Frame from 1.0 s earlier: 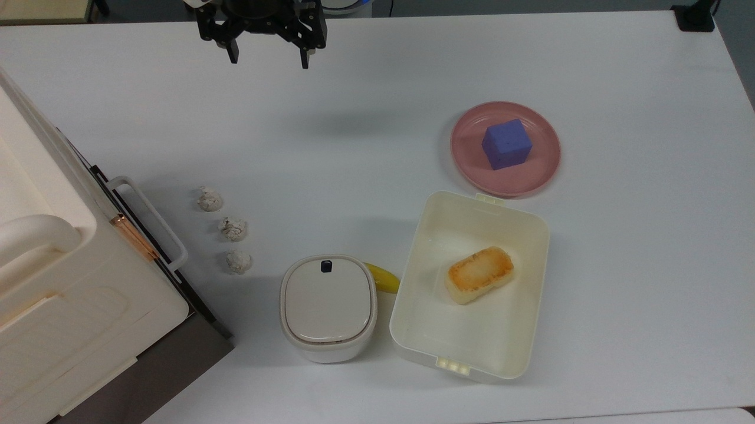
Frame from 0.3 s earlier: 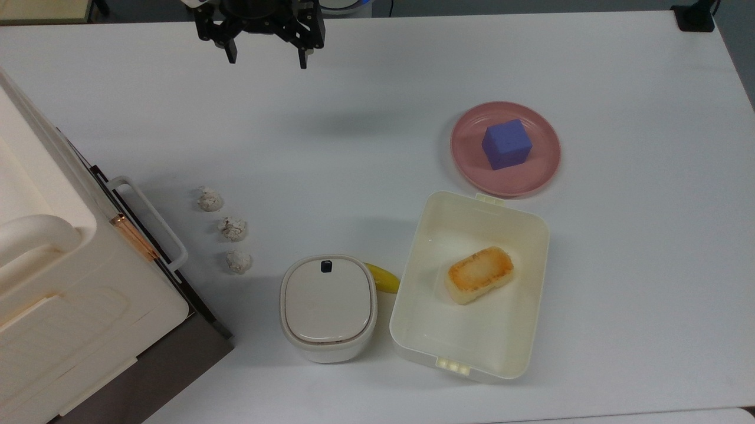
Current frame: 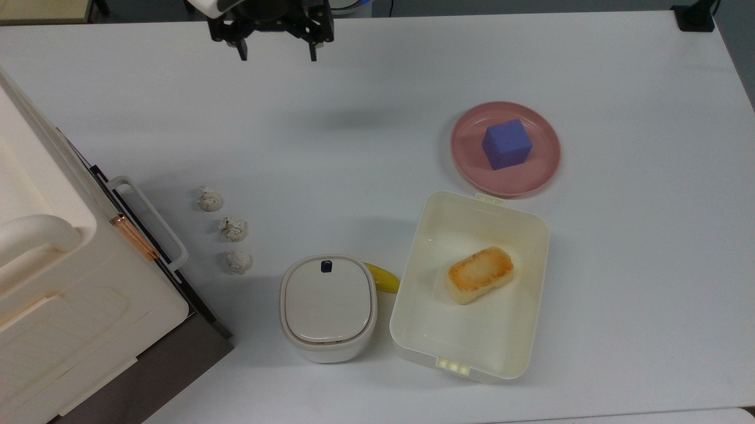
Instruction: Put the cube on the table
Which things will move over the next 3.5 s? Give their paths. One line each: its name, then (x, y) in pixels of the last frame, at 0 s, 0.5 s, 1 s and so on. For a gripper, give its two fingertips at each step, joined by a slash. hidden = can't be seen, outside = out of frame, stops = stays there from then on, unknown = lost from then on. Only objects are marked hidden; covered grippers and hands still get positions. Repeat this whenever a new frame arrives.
blue cube: (507, 144) (507, 144) (507, 144) (508, 144) (492, 148) (415, 159) (327, 176) (326, 177)
gripper: (249, 56)/(312, 56) (361, 65)/(418, 53) (451, 105)/(502, 95) (484, 138)/(528, 131) (485, 152)/(512, 148) (389, 156)/(421, 152) (300, 174)/(336, 172) (262, 125)/(321, 130)

